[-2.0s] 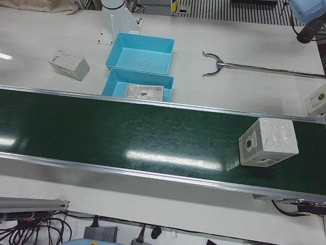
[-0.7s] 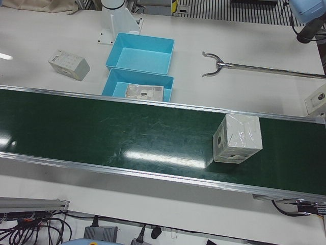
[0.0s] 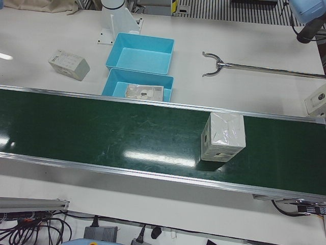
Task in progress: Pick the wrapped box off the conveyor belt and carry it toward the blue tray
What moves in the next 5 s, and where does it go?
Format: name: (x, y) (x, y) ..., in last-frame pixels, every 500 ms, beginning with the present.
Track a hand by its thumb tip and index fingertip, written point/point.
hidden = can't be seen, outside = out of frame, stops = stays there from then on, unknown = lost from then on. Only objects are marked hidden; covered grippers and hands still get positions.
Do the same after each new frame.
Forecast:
white plastic-wrapped box: (222, 137) (210, 136) (199, 135) (189, 134) (178, 132) (168, 131) (158, 130) (148, 129) (138, 128) (127, 127) (116, 125)

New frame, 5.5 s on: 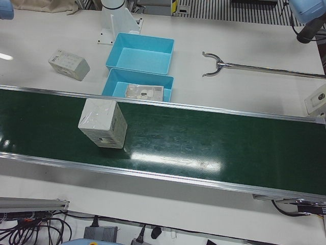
white plastic-wrapped box: (104, 124) (96, 123) (87, 122) (77, 121) (68, 119) (57, 118) (47, 117) (40, 116) (32, 115) (23, 114) (14, 113)

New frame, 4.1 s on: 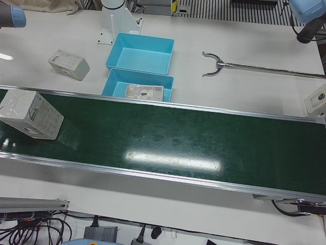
white plastic-wrapped box: (31, 115) (22, 114) (13, 113) (5, 112) (2, 110) (11, 85) (21, 62) (52, 53) (82, 43) (99, 39) (107, 38)
five-fingered robot hand: outside outside outside outside outside outside (9, 39)/(7, 80) (42, 29)/(39, 68) (74, 19)/(70, 55) (94, 14)/(88, 49) (105, 13)/(97, 45)

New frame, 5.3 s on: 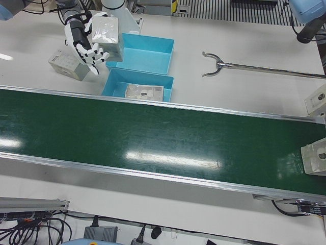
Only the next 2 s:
white plastic-wrapped box: (108, 39) (112, 52) (116, 65) (116, 74) (115, 82)
white plastic-wrapped box: (324, 156) (319, 154) (313, 152) stops
five-fingered robot hand: (107, 14)/(97, 45) (109, 19)/(99, 54) (112, 23)/(101, 64) (113, 25)/(100, 69) (113, 25)/(99, 71)

